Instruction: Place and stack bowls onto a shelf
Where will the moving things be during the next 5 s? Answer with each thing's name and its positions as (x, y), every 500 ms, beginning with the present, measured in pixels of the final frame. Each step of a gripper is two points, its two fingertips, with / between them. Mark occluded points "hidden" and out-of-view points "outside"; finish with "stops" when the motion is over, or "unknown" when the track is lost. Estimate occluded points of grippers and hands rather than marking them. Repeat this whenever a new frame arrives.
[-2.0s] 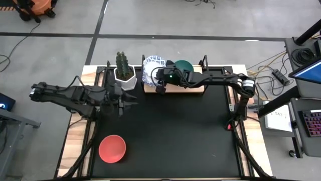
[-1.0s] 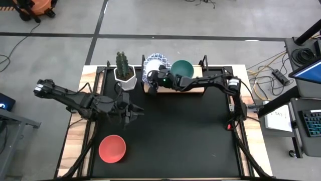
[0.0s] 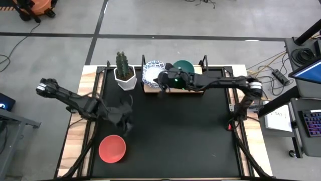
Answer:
red bowl: (112, 149) (112, 149) (112, 149) (117, 147) (140, 136) (159, 109) (174, 85) (180, 67) (182, 66) (183, 69) (183, 71)
left gripper: (132, 119)/(131, 123) (128, 139)/(123, 141) (125, 146)/(121, 148) (126, 145)/(124, 146) (139, 142)/(137, 142) (154, 118)/(153, 120) (169, 93)/(168, 95) (178, 78)/(177, 80) (181, 76)/(181, 78) (180, 76)/(180, 78) (178, 73)/(177, 78)
right gripper: (153, 80)/(153, 79) (170, 96)/(170, 93) (180, 106)/(180, 103) (186, 112)/(186, 110) (192, 118)/(191, 115) (197, 122)/(197, 120) (200, 124)/(200, 121) (208, 123)/(207, 120) (212, 122)/(211, 119) (210, 122)/(209, 119) (201, 111)/(201, 107)

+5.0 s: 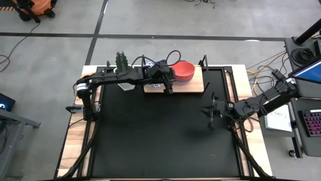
left gripper: (178, 73)/(177, 78) (163, 83)/(163, 89) (157, 94)/(158, 101) (153, 98)/(155, 105) (145, 104)/(146, 111) (133, 103)/(134, 110) (125, 100)/(124, 106) (124, 100)/(124, 106) (127, 103)/(127, 107) stops
right gripper: (201, 111)/(201, 107) (188, 86)/(189, 84) (187, 75)/(187, 73) (187, 80)/(187, 78) (189, 88)/(189, 86) (194, 94)/(195, 92) (198, 98)/(199, 97) (202, 101)/(203, 100) (203, 103)/(204, 101) stops

